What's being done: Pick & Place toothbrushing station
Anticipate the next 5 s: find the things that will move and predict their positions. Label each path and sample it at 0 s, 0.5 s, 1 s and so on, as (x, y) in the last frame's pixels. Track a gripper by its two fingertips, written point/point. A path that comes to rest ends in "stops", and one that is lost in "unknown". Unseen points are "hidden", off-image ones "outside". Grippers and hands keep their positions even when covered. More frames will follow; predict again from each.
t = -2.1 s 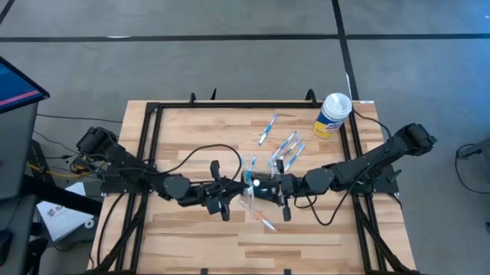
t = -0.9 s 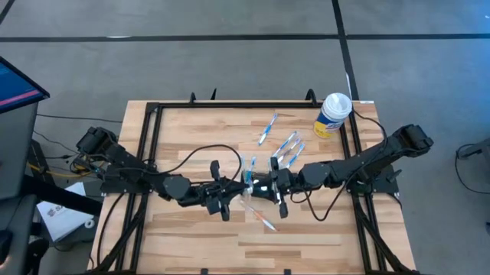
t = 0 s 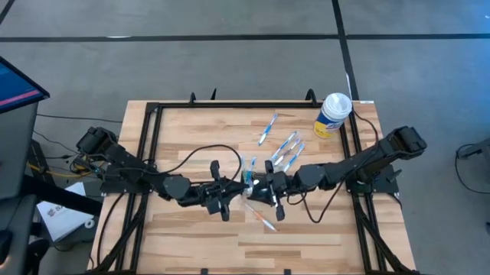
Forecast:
clear white toothbrush: (248, 191) (247, 195) (252, 189) (272, 176) (274, 175) (272, 176) (272, 176) (273, 175) (275, 175) stops
robot's left gripper: (250, 187)/(250, 187) (250, 187)/(250, 187) (247, 176)/(247, 178) (242, 178)/(244, 184) (242, 180)/(244, 186) (242, 182)/(243, 188) stops
robot's right gripper: (247, 198)/(246, 192) (248, 197)/(247, 196) (249, 196)/(249, 196) (265, 186)/(265, 186) (276, 176)/(276, 176) (277, 175)/(277, 175) (273, 178)/(273, 178) (274, 179)/(274, 179) (281, 179)/(281, 179) (278, 181)/(278, 181) (276, 186)/(276, 183)

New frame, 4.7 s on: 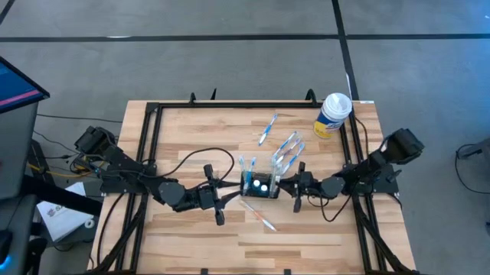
robot's right gripper: (276, 184)/(276, 182) (276, 186)/(277, 182) (277, 190)/(278, 180) (280, 191)/(281, 182) (288, 185)/(289, 177) (291, 175)/(293, 168) (293, 164)/(297, 160) (301, 157)/(307, 154) (297, 155)/(304, 154) (292, 154)/(298, 153) (292, 152)/(294, 152)

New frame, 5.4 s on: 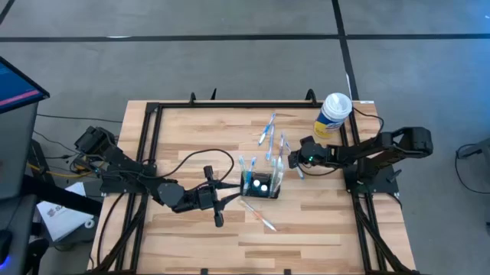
blue and white toothbrush: (294, 159) (292, 160) (291, 156) (292, 151) (290, 151) (286, 159) (281, 165) (276, 170) (273, 173) stops
robot's left gripper: (242, 186)/(243, 192) (242, 186)/(243, 192) (242, 186)/(243, 192) (242, 186)/(243, 192) (246, 188)/(247, 195) (251, 181)/(251, 187) (262, 170)/(262, 176) (267, 169)/(268, 175) stops
robot's right gripper: (292, 153)/(292, 153) (291, 151)/(291, 151) (289, 148)/(289, 148) (292, 143)/(292, 143) (291, 146)/(291, 146) (290, 152)/(290, 152) (281, 161)/(281, 161) (280, 167)/(280, 167) (273, 170)/(273, 170) (272, 170)/(272, 170) (268, 173)/(268, 173)

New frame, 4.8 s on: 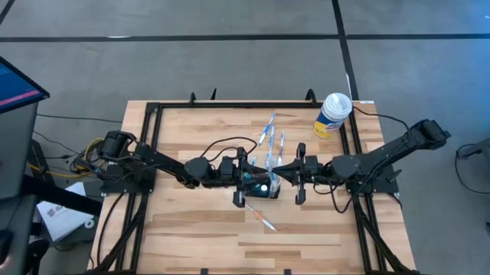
robot's left gripper: (269, 171)/(269, 177) (270, 174)/(270, 179) (270, 174)/(270, 179) (270, 176)/(270, 176) (270, 178)/(270, 178) (269, 180)/(269, 187) (258, 175)/(258, 182) (262, 168)/(262, 178) (269, 170)/(269, 180) (269, 173)/(269, 175) (269, 175)/(269, 175)

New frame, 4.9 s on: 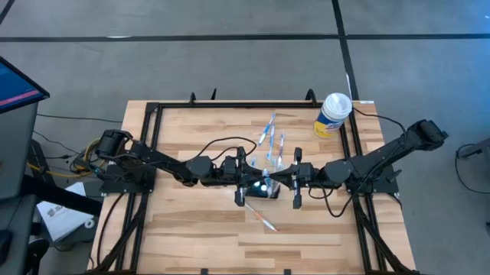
blue and white toothbrush: (268, 181) (260, 180) (253, 179) (247, 178) stops
robot's left gripper: (269, 174)/(269, 175) (259, 177)/(259, 177) (251, 174)/(251, 175) (248, 172)/(248, 172) (250, 171)/(250, 171) (251, 174)/(252, 174) (252, 177)/(252, 178) (252, 175)/(253, 179) (251, 175)/(254, 182) (251, 175)/(253, 184) (243, 174)/(245, 185)
robot's right gripper: (269, 176)/(269, 176) (271, 183)/(271, 177) (272, 186)/(272, 179) stops

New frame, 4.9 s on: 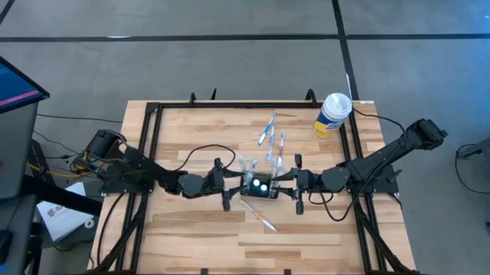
robot's left gripper: (245, 174)/(248, 185) (236, 179)/(237, 190) (235, 182)/(236, 194) stops
robot's right gripper: (271, 188)/(272, 181) (272, 192)/(272, 186) (283, 213)/(282, 206) (282, 227)/(282, 221) (276, 234)/(276, 228) (271, 231)/(271, 225) (271, 227)/(272, 221) (272, 227)/(274, 221) (277, 228)/(278, 224) (278, 228)/(278, 228) (281, 219)/(281, 219)

